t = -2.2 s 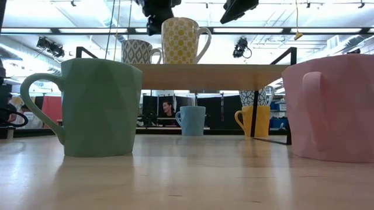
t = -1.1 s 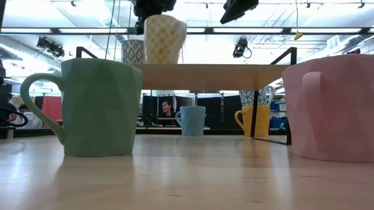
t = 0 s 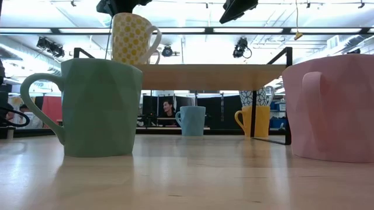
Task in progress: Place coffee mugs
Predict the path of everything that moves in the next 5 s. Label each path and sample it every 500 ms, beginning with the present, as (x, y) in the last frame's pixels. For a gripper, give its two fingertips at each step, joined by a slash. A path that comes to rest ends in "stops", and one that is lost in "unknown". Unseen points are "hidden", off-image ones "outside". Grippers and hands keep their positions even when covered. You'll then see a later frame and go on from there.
yellow dotted mug: (133, 40) (129, 40) (124, 40) (124, 40) (123, 41) stops
robot's left gripper: (126, 36)/(126, 35) (121, 33)/(122, 32) (122, 33)/(122, 33) (121, 33)/(123, 32) (121, 34)/(124, 32) (120, 34)/(125, 32) (119, 32)/(124, 29) (122, 20)/(125, 17) (139, 23)/(141, 20) (138, 28)/(141, 25) (138, 28)/(141, 25)
robot's right gripper: (226, 18)/(222, 21) (226, 18)/(222, 21) (226, 18)/(222, 21) (226, 18)/(222, 21) (226, 18)/(222, 21) (226, 18)/(222, 21) (226, 18)/(222, 21) (226, 23)/(223, 26) (245, 46)/(244, 48) (260, 70)/(260, 71) (249, 74)/(250, 75)

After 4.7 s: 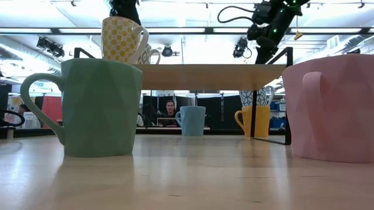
blue and white floral mug: (254, 97) (254, 97) (254, 97) (255, 97) (258, 97) (247, 79) (236, 61) (222, 53) (205, 52) (189, 51) (188, 51)
robot's right gripper: (254, 70)/(255, 70) (253, 80)/(254, 79) (254, 81)/(256, 81) (256, 90)/(258, 91) (257, 90)/(257, 90) (255, 87)/(255, 87) (247, 63)/(247, 63) (222, 39)/(222, 39) (203, 44)/(203, 44) (195, 52)/(196, 52) (194, 51)/(195, 52)

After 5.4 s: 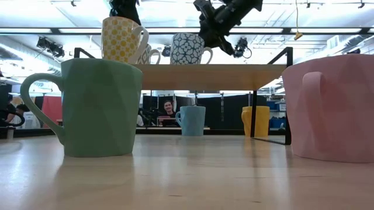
blue and white floral mug: (188, 51) (188, 51) (188, 51) (188, 51) (184, 51) (179, 51) (179, 51) (178, 51) (170, 51) stops
robot's right gripper: (193, 49)/(195, 51) (189, 43)/(193, 49) (203, 31)/(205, 36) (216, 51)/(217, 54) (212, 48)/(213, 52) (201, 41)/(203, 45) (209, 23)/(209, 28) (200, 30)/(200, 35) (186, 36)/(187, 40) (186, 34)/(187, 39) (200, 26)/(202, 30)

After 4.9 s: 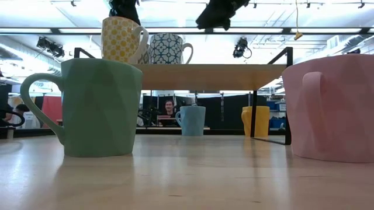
light blue mug: (192, 121) (192, 121) (192, 121) (192, 121) (193, 121) (196, 120) (199, 115) (205, 90) (215, 46) (220, 35) (218, 45)
robot's right gripper: (197, 23)/(198, 27) (209, 49)/(211, 51) (203, 84)/(206, 86) (201, 102)/(204, 104) (200, 110)/(203, 112) (202, 113)/(204, 113) (203, 111)/(203, 112) (212, 85)/(212, 85) (222, 39)/(222, 39) (220, 28)/(220, 28) (214, 39)/(214, 39)

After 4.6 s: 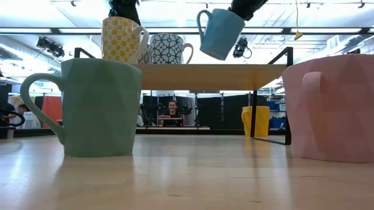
light blue mug: (220, 34) (217, 47) (216, 49) (216, 50) (216, 51) (216, 51) (214, 52) (208, 54) (206, 55) stops
robot's right gripper: (219, 27)/(219, 27) (214, 43)/(213, 43) (214, 48)/(213, 49) (210, 46)/(209, 48) (215, 29)/(214, 31) outside/(250, 3) (246, 36)/(245, 37) (231, 47)/(230, 48) (225, 56)/(225, 56) (232, 55)/(232, 56) (253, 68)/(254, 68)

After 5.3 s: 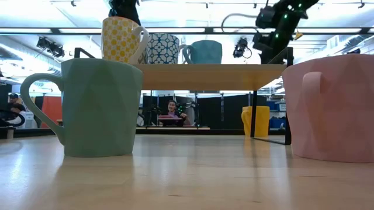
solid yellow mug: (256, 121) (256, 121) (257, 121) (250, 91) (242, 60) (238, 41) (242, 47) (241, 55) stops
robot's right gripper: (260, 76)/(264, 77) (262, 105)/(267, 105) (264, 118)/(267, 118) (261, 102)/(262, 102) (251, 59)/(251, 60) (244, 43)/(244, 44) (248, 51)/(248, 52) (248, 59)/(249, 60) (247, 63)/(248, 63) (243, 63)/(246, 64) (243, 62)/(247, 65)

